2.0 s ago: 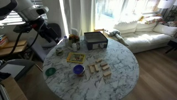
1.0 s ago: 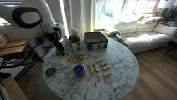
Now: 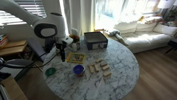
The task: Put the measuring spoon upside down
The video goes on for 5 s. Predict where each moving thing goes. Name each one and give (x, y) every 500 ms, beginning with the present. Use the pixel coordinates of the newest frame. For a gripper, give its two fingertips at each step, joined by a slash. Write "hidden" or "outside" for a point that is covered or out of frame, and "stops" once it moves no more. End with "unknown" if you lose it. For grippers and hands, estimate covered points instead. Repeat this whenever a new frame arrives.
gripper: (64, 61)/(62, 55) (63, 62)/(62, 55) (61, 62)/(62, 55) (61, 63)/(64, 56) (62, 59)/(66, 52) (62, 59)/(65, 53) (63, 60)/(65, 53) (62, 60)/(64, 53) (61, 59)/(63, 52) (61, 58)/(62, 51) (60, 57)/(61, 50)

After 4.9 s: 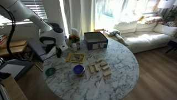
gripper: (60, 57)/(61, 51) (62, 53)/(63, 47) (62, 53)/(64, 46) (64, 58)/(67, 51) (63, 63)/(67, 56) (61, 62)/(66, 56) (61, 62)/(67, 56) (62, 63)/(66, 59) (64, 62)/(65, 61) (63, 63)/(67, 59) (61, 64)/(67, 59)

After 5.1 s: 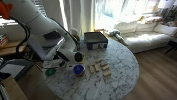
translucent white measuring spoon: hidden hidden hidden (62, 62) (63, 63) (63, 64) (64, 65) stops
gripper: (61, 64)/(67, 59) (60, 63)/(66, 58) (60, 62)/(64, 59) (61, 61)/(64, 59) (63, 59)/(66, 56) (62, 62)/(64, 59) (65, 65)/(67, 62) (64, 65)/(68, 62) (63, 63)/(69, 58) (63, 58)/(67, 52) (64, 57)/(64, 51)

